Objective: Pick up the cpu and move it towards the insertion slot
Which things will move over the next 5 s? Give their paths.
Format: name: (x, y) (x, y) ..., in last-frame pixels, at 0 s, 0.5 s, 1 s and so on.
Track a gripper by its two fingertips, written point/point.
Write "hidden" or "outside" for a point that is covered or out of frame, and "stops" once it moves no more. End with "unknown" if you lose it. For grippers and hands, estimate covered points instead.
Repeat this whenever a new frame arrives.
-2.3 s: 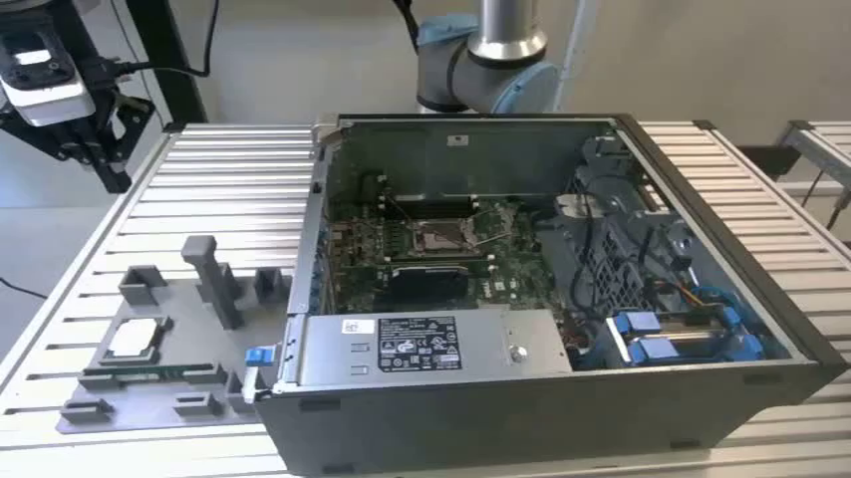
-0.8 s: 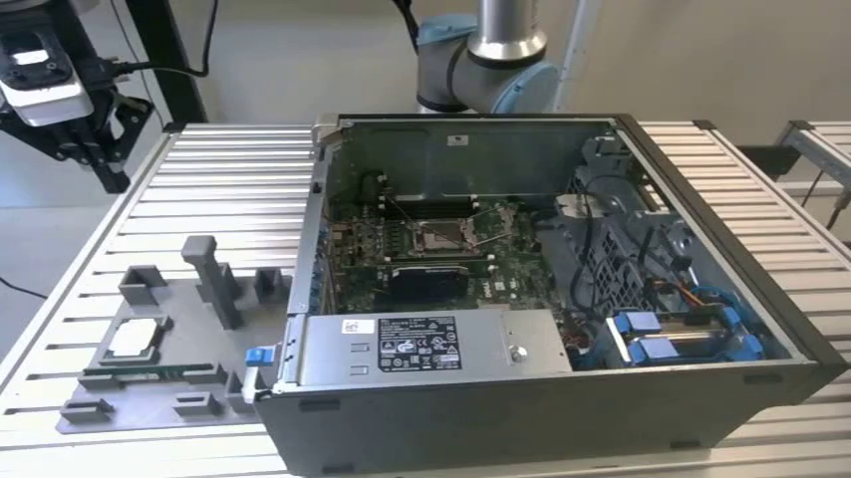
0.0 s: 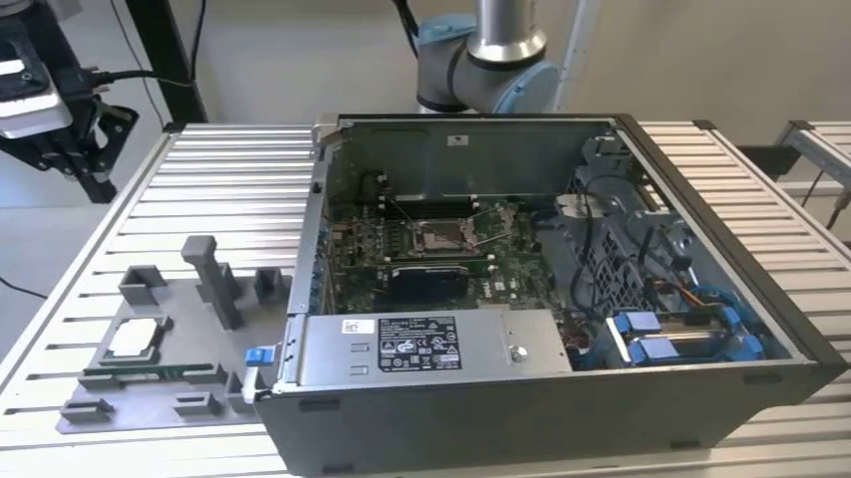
gripper: (103, 189)/(103, 189) (94, 201)/(94, 201) (88, 210)/(88, 210) (83, 213)/(83, 213) (80, 213)/(80, 213) (89, 211)/(68, 211) (123, 203)/(21, 204) (123, 203)/(21, 204) (123, 203)/(21, 204) (124, 205)/(23, 205) (126, 210)/(26, 210)

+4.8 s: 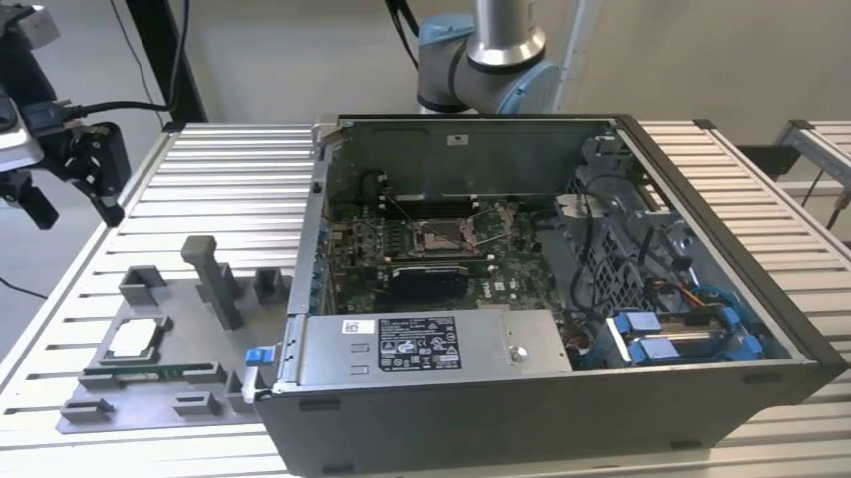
gripper: (126, 208)/(25, 209) (127, 212)/(28, 212) (129, 217)/(31, 218) (133, 224)/(35, 225) (136, 231)/(40, 232) (138, 237)/(44, 238) (142, 243)/(49, 244) (144, 248)/(53, 250) (146, 254)/(56, 256) (149, 260)/(60, 262) (151, 265)/(63, 267)

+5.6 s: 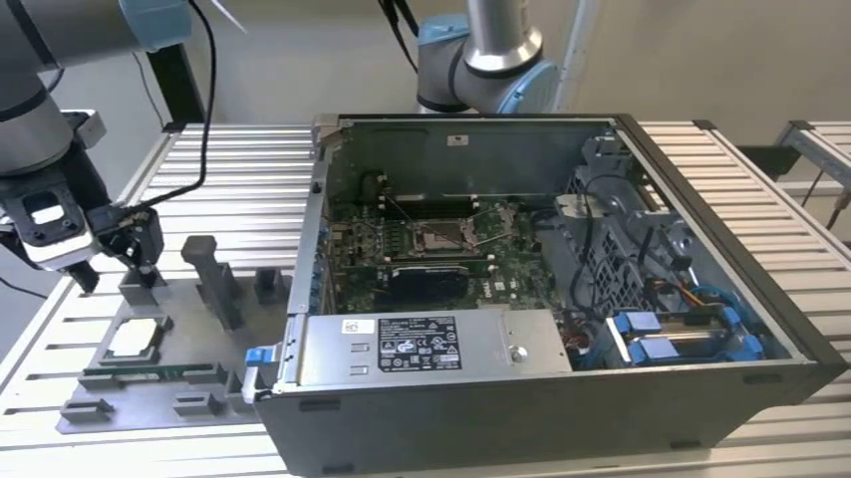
gripper: (153, 271)/(67, 274) (153, 278)/(68, 281) (153, 286)/(68, 288) (154, 294)/(69, 297) (154, 301)/(70, 305) (156, 307)/(73, 310) (157, 311)/(75, 315) (158, 315)/(77, 318) (159, 318)/(79, 322) stops

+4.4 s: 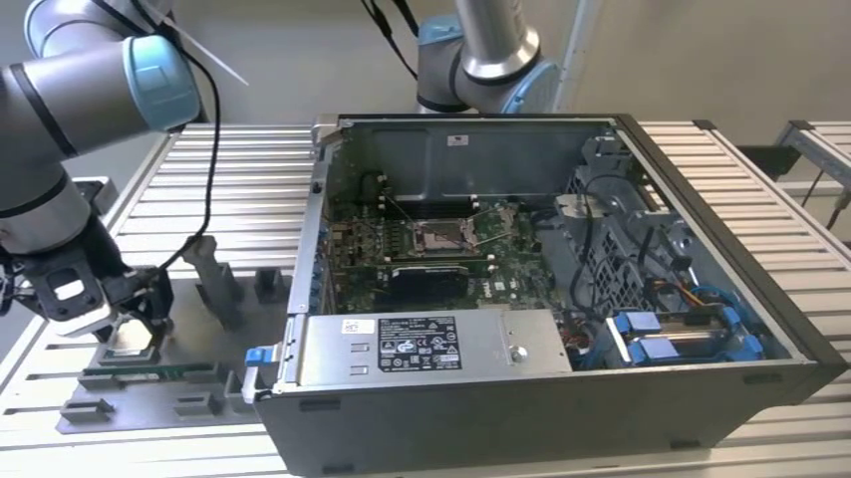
silver square CPU: (133, 337) (133, 337) (133, 337) (133, 337) (133, 337) (132, 336) (132, 336) (129, 333) (125, 328) (121, 322) (116, 317)
gripper: (160, 322)/(80, 326) (161, 323)/(81, 327) (161, 323)/(81, 328) (161, 323)/(81, 328) (161, 323)/(81, 328) (126, 331)/(126, 331) (126, 331)/(126, 331) (126, 331)/(126, 331) (123, 327)/(123, 327) (119, 322)/(119, 322) (115, 316)/(115, 316)

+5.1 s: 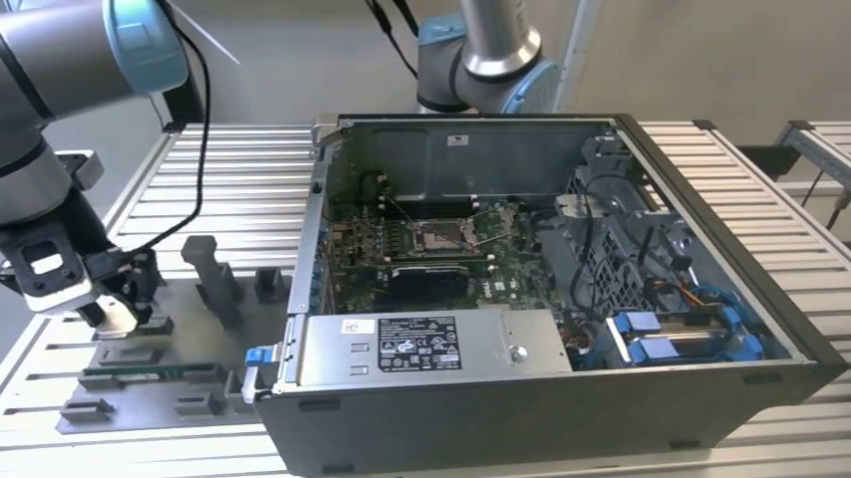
silver square CPU: (116, 316) (108, 308) (98, 297) (87, 284) (76, 271) (63, 255) (50, 240) (38, 226) (29, 215) (30, 214) (46, 214)
gripper: (114, 314)/(114, 314) (108, 306)/(108, 306) (101, 295)/(101, 295) (91, 281)/(91, 281) (81, 267)/(81, 267) (71, 252)/(71, 252) (60, 236)/(60, 236) (49, 220)/(49, 220) (42, 210)/(42, 210) (43, 210)/(43, 210) (59, 210)/(59, 210)

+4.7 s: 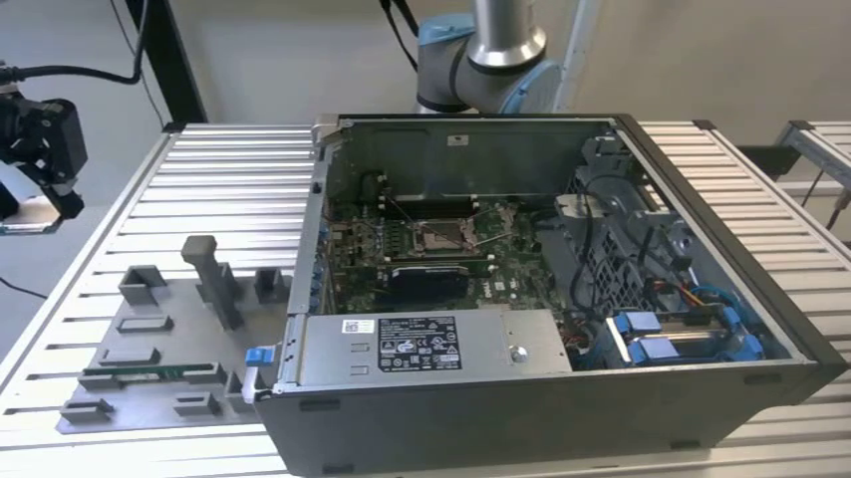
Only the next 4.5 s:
silver square CPU: (31, 214) (56, 214) (80, 213) (102, 212) (116, 211) (121, 211) (132, 210) (157, 209) (184, 208) (210, 207)
gripper: (47, 210)/(47, 210) (69, 210)/(69, 210) (93, 210)/(93, 210) (116, 210)/(116, 210) (129, 210)/(129, 210) (130, 210)/(130, 210) (145, 210)/(145, 210) (170, 210)/(170, 210) (197, 210)/(197, 210) (224, 210)/(224, 210)

